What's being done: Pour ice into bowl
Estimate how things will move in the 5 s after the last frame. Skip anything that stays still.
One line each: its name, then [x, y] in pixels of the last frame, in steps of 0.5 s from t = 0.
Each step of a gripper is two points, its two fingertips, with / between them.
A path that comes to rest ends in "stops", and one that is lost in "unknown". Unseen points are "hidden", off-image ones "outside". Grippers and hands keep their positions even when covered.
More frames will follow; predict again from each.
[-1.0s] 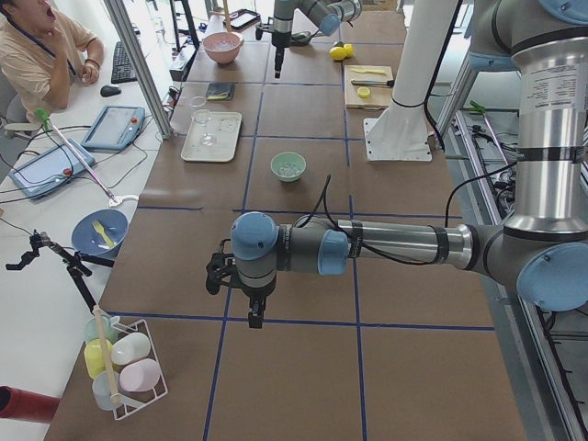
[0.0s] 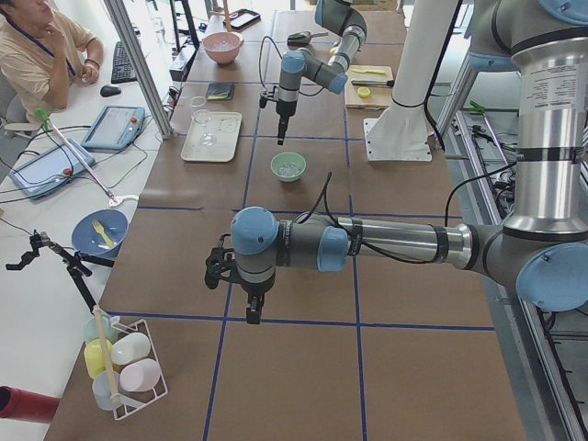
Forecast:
small green bowl: [288, 166] [288, 166] [285, 164] [280, 156] [267, 115] [272, 85] [281, 70] [289, 65] stops
robot's right gripper: [281, 146]/[283, 135] [283, 158]/[285, 147] [285, 157]/[286, 155] [276, 145]/[276, 145] [265, 104]/[265, 104] [272, 71]/[271, 70] [284, 60]/[284, 60] [291, 60]/[290, 59] [284, 43]/[282, 38] [285, 12]/[282, 5] [290, 8]/[288, 1]

